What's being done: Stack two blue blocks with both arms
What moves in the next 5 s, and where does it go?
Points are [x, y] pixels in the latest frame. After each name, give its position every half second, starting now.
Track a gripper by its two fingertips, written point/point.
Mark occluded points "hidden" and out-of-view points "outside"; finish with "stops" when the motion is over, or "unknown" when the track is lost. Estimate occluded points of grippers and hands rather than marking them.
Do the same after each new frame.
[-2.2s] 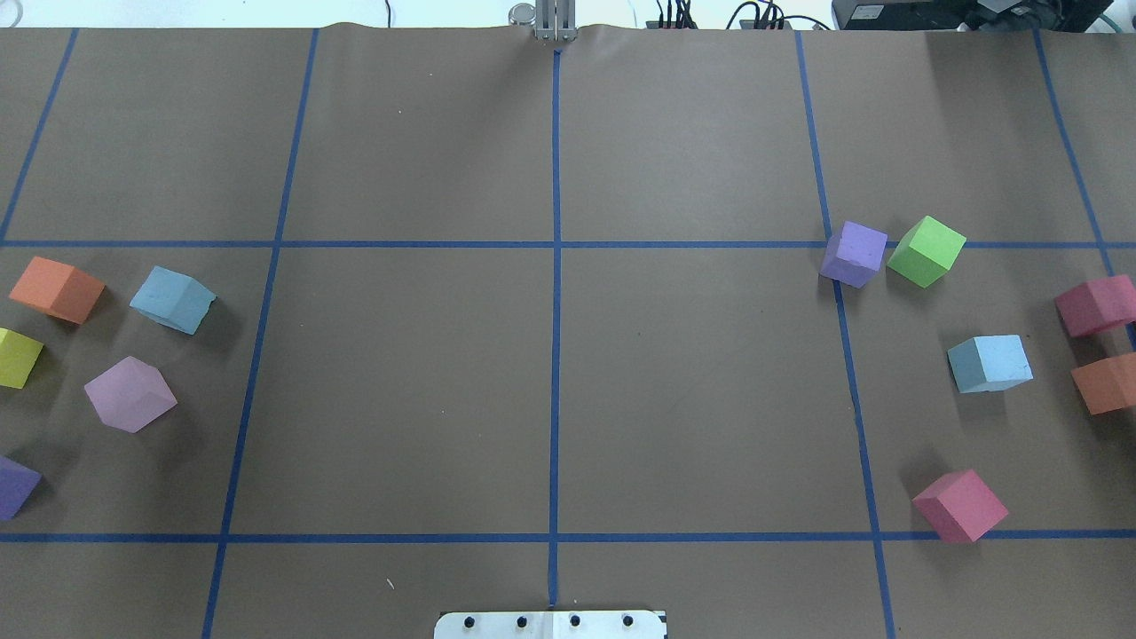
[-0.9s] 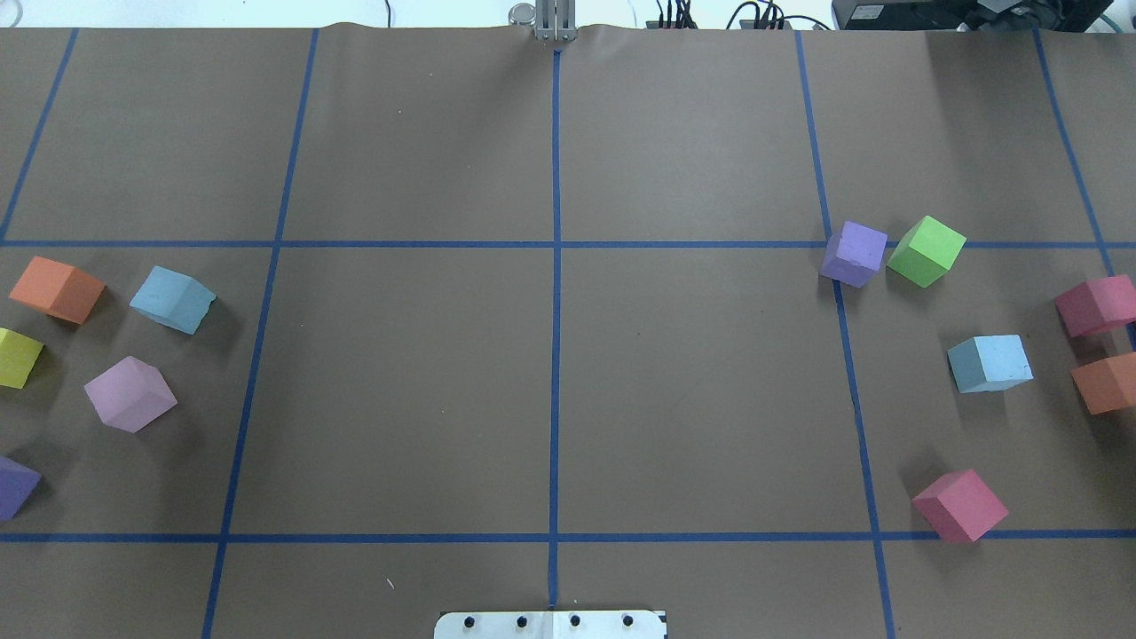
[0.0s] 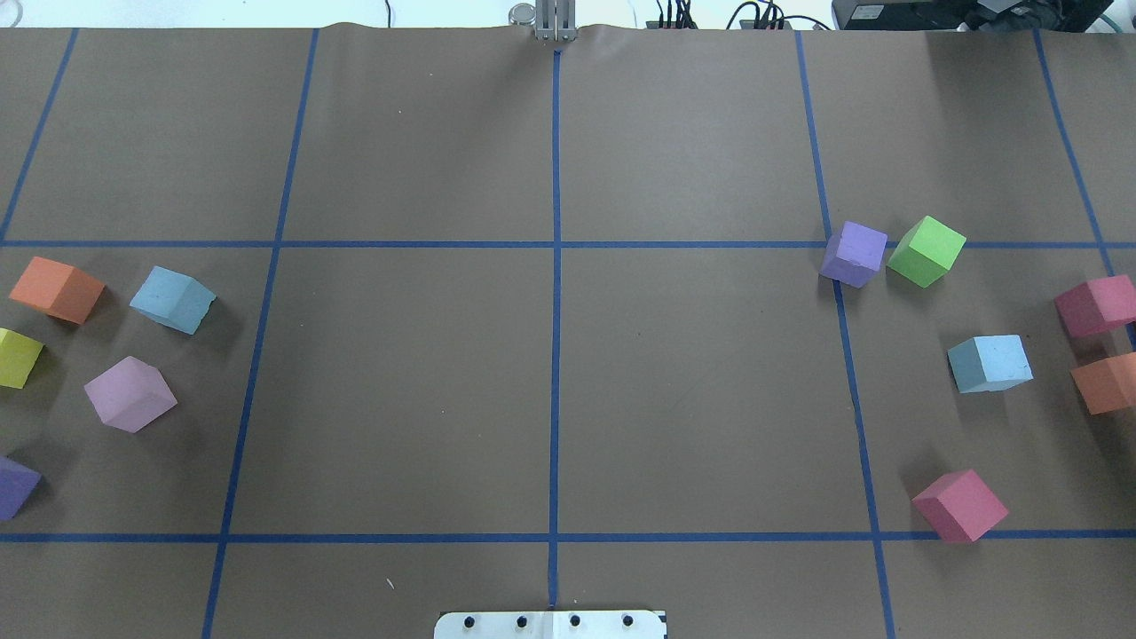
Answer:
robot's right gripper: outside [1133, 184]/outside [1115, 222]/outside [1036, 233]/[1095, 236] [1005, 251]/[1066, 250] [1027, 304]/[1091, 300] [998, 320]/[1062, 313] [976, 336]/[1040, 329] [992, 351]/[1057, 343] [977, 358]/[1041, 349] [974, 366]/[1037, 355]

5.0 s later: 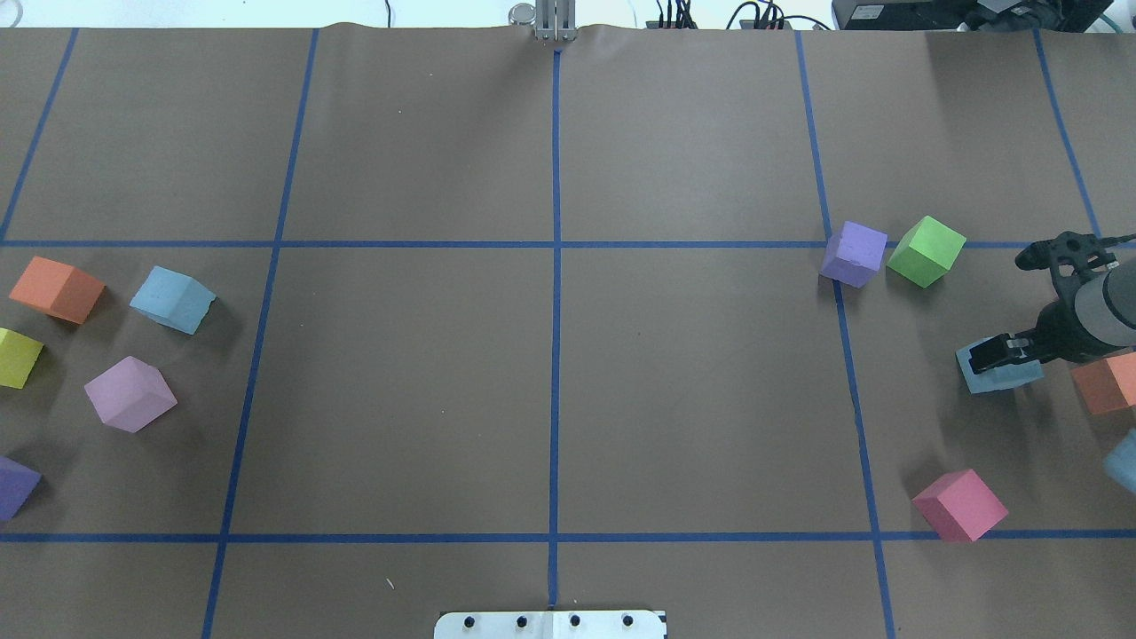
light blue block: [999, 364] [1003, 364] [981, 343] [954, 321] [846, 320] [738, 318] [667, 324] [607, 329] [577, 330] [570, 334] [565, 332]
robot's right gripper: [974, 366]/[1037, 356] [969, 365]/[1023, 357] [962, 361]/[1001, 356] [923, 320]/[964, 317] [796, 290]/[840, 289] [699, 313]/[744, 312] [633, 326]/[679, 325] [576, 327]/[621, 326] [548, 333]/[591, 331] stops

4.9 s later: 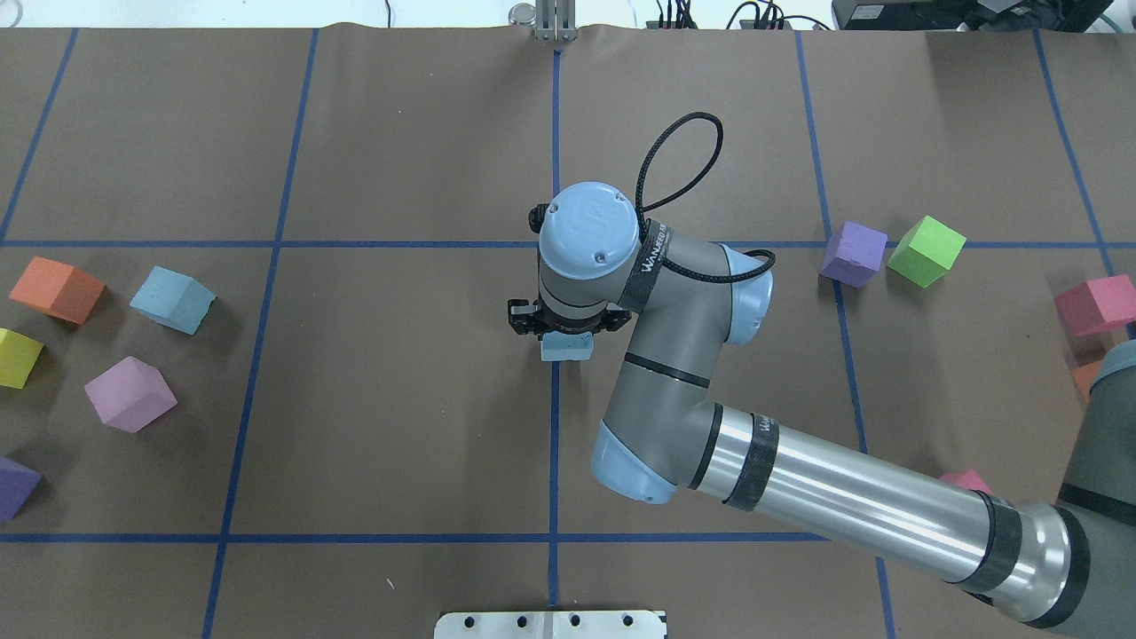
robot's left gripper: outside outside outside outside outside outside outside outside/[55, 127] [80, 157]/[146, 177] [113, 192]/[171, 220] [113, 208]/[169, 239]
robot's right gripper: [543, 333]/[585, 332] [538, 333]/[580, 333] [534, 338]/[576, 338] [534, 340]/[578, 340] [524, 336]/[589, 335] [538, 297]/[604, 298] [662, 185]/[729, 183] [798, 122]/[865, 114] [933, 78]/[999, 73] [1062, 101]/[1132, 89] [1129, 193]/outside

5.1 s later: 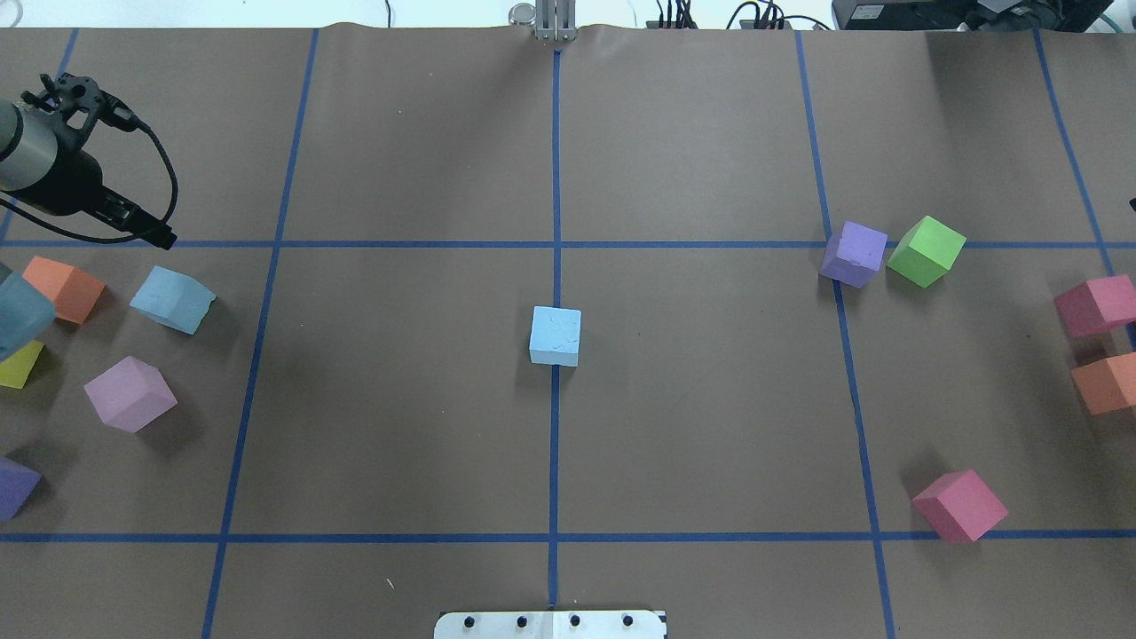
light blue block: [172, 300] [172, 300] [172, 300] [172, 300] [172, 300] [172, 300] [172, 300] [172, 300] [172, 300] [177, 299] [223, 281]
robot's left gripper: [112, 211]/[168, 241] [126, 234]/[180, 263] [109, 266]/[164, 293] [117, 271]/[174, 293] [128, 280]/[185, 301] [135, 286]/[191, 306] [145, 285]/[198, 304] [150, 288]/[199, 305] [159, 292]/[199, 306] [164, 293]/[198, 305] [186, 289]/[218, 299]

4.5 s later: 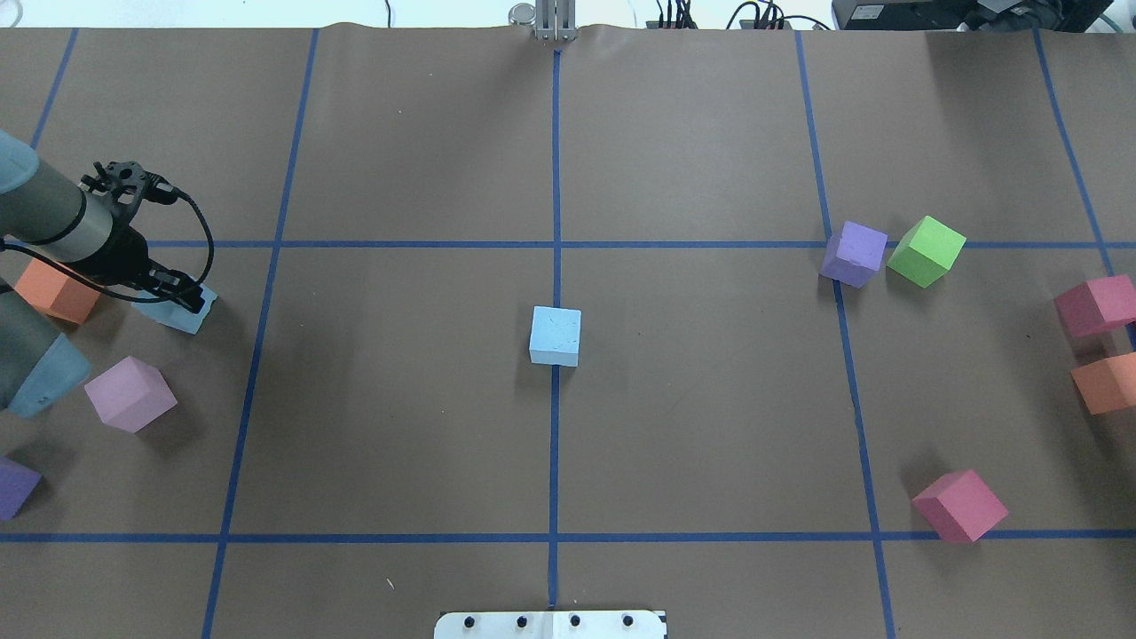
light blue block: [174, 300] [220, 282] [274, 269] [390, 287] [489, 278] [528, 280] [539, 298] [550, 322] [548, 324] [551, 330] [555, 335]
robot's left gripper: [164, 293]/[198, 305] [182, 291]/[215, 301] [262, 262]/[300, 266] [375, 289]/[417, 286] [471, 274]/[515, 270] [510, 260]/[553, 259] [522, 287]/[562, 291] [532, 314]/[573, 316] [530, 317]/[571, 318] [533, 324]/[574, 325] [537, 325]/[578, 327]

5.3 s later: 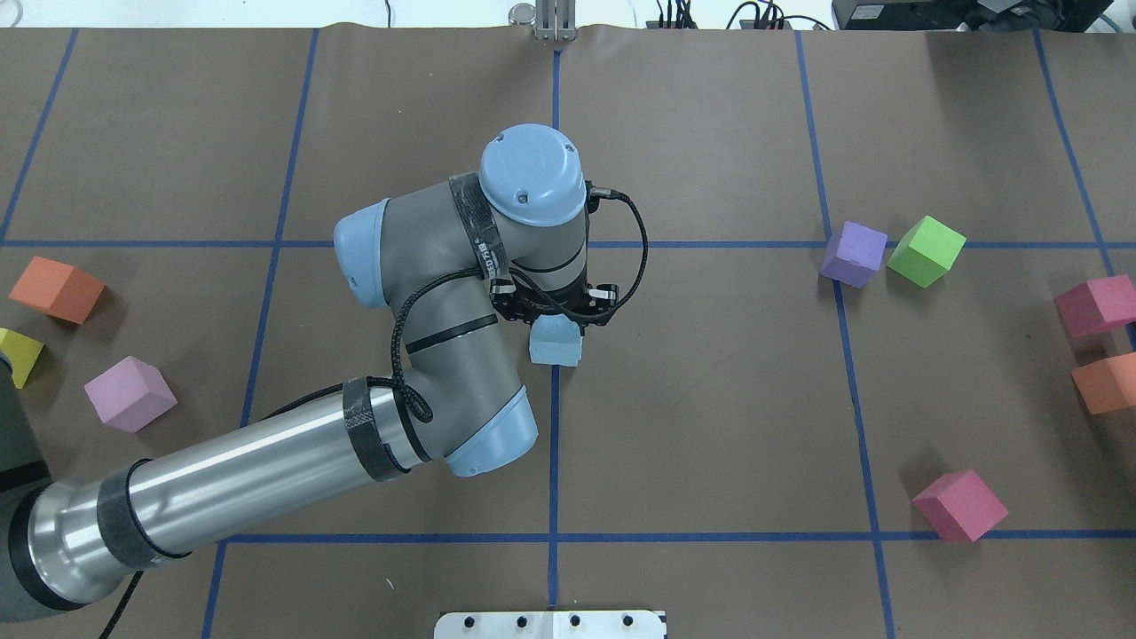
robot's left gripper: [537, 324]/[578, 326] [536, 320]/[576, 323] [532, 317]/[574, 322] [527, 316]/[580, 321] [519, 303]/[590, 310] [408, 253]/[483, 265] [266, 194]/[342, 208] [83, 132]/[159, 149] outside/[18, 112] outside outside

